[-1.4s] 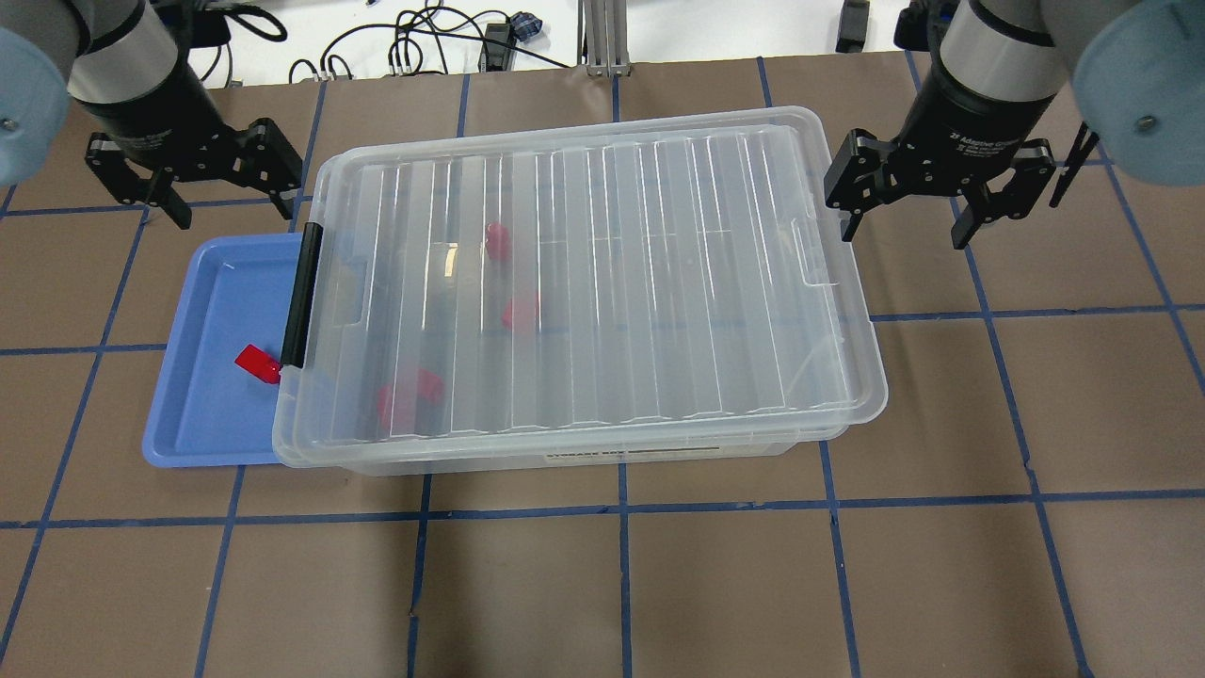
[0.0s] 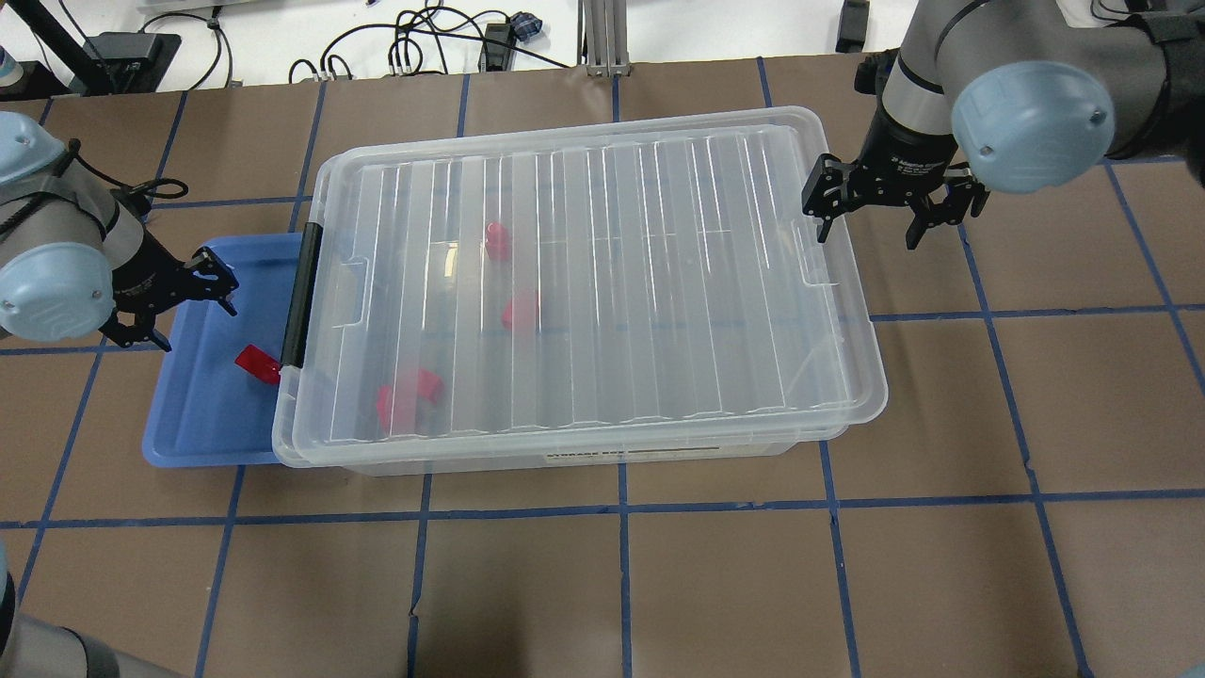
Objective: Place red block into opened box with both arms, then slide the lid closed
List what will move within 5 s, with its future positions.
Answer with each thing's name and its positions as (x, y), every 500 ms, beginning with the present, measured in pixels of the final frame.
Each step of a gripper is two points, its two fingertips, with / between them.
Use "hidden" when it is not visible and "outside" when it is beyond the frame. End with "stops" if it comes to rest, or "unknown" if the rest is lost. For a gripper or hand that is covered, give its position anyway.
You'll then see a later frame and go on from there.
clear plastic lid: (580, 283) (590, 282) (601, 281) (645, 278) (692, 276) (729, 274) (758, 271) (778, 269) stops
red block: (260, 363) (260, 363) (260, 363) (260, 363) (260, 363) (249, 322) (229, 251) (314, 230) (389, 291) (411, 308) (433, 325)
robot's left gripper: (171, 344)/(231, 311) (208, 363)/(262, 327) (219, 374)/(271, 338) (235, 384)/(280, 350) (242, 386)/(282, 355) (240, 352)/(261, 337) (219, 257)/(247, 244) (303, 230)/(335, 222) (378, 290)/(407, 286) (415, 318)/(441, 315) (422, 327)/(448, 325)
robot's right gripper: (824, 236)/(906, 243) (826, 238)/(905, 244) (843, 228)/(923, 236) (885, 222)/(966, 228) (929, 219)/(1011, 222) (971, 217)/(1054, 218) (995, 215)/(1078, 212) (1013, 212)/(1097, 204) (1020, 211)/(1105, 202) (1037, 182)/(1126, 173) (1055, 150)/(1153, 145)

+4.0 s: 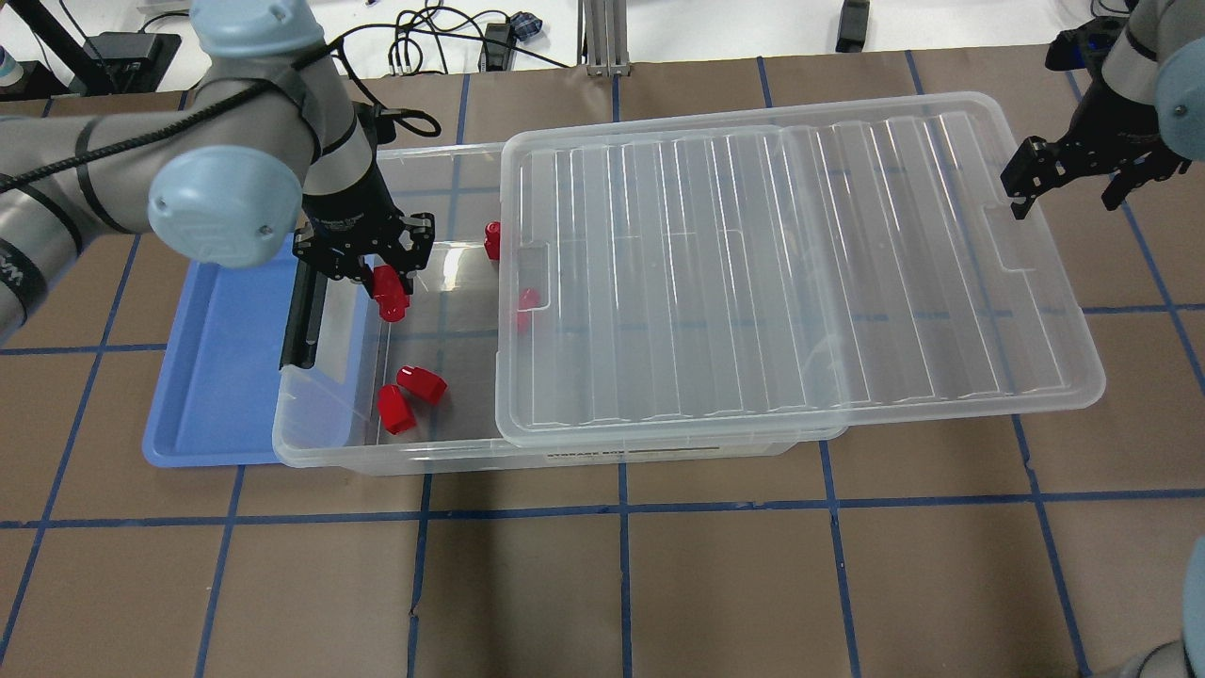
clear plastic lid: (785, 269) (785, 269) (785, 269) (785, 269) (785, 269) (785, 269) (785, 269) (783, 269) (773, 270) (757, 271) (737, 272)
red block: (390, 292) (411, 309) (433, 325) (455, 342) stops
robot's left gripper: (379, 291)/(408, 287) (415, 318)/(441, 315) (422, 327)/(448, 325) (377, 283)/(450, 276) (322, 212)/(411, 204) (294, 191)/(391, 182) (292, 198)/(388, 192) stops
robot's right gripper: (1020, 211)/(1105, 202) (1037, 181)/(1127, 172) (1055, 150)/(1153, 144) (1071, 158)/(1171, 150) (1070, 167)/(1168, 159) (1085, 194)/(1177, 192) (1063, 228)/(1150, 227) (1054, 229)/(1140, 228) (1035, 228)/(1121, 226) (1022, 227)/(1106, 224) (1006, 226)/(1089, 227)

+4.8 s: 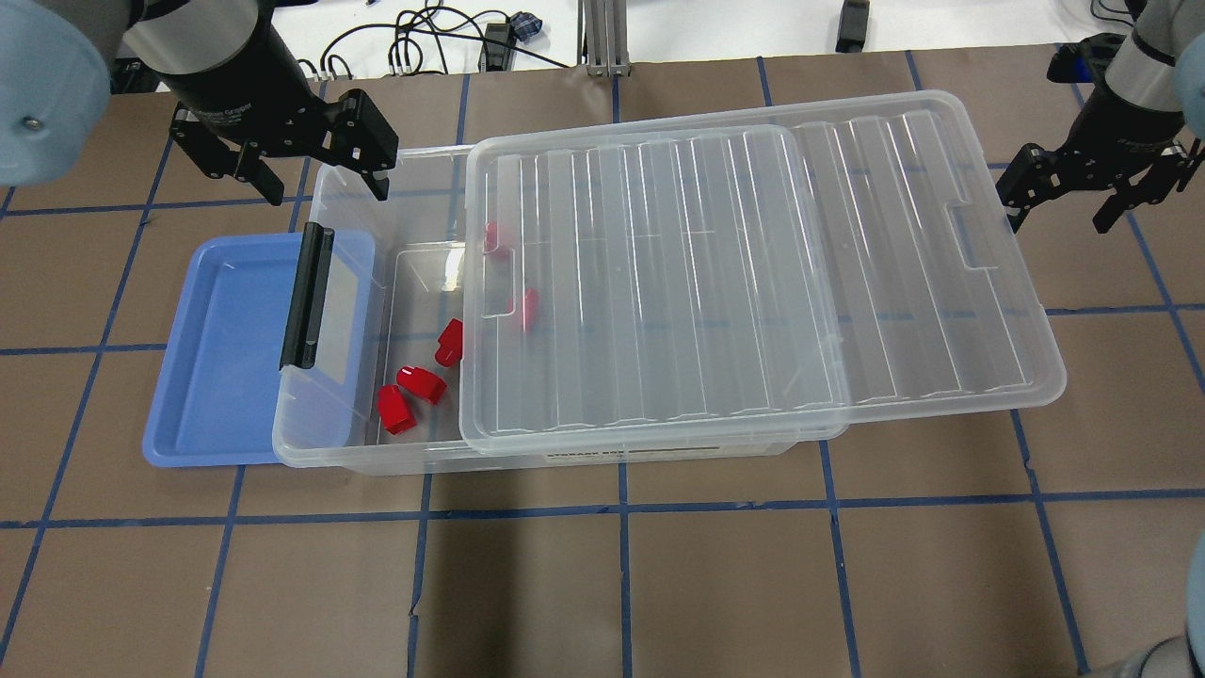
clear plastic lid: (747, 271) (716, 273) (685, 276) (656, 279) (617, 280) (597, 281) stops
robot's right gripper: (1011, 227)/(1095, 226) (985, 225)/(1068, 226) (951, 227)/(1034, 230) (920, 227)/(1002, 234) (890, 228)/(972, 236) (858, 228)/(940, 236) (873, 200)/(960, 208) (874, 198)/(975, 210) (837, 225)/(941, 235) (845, 211)/(951, 222) (870, 208)/(977, 222)

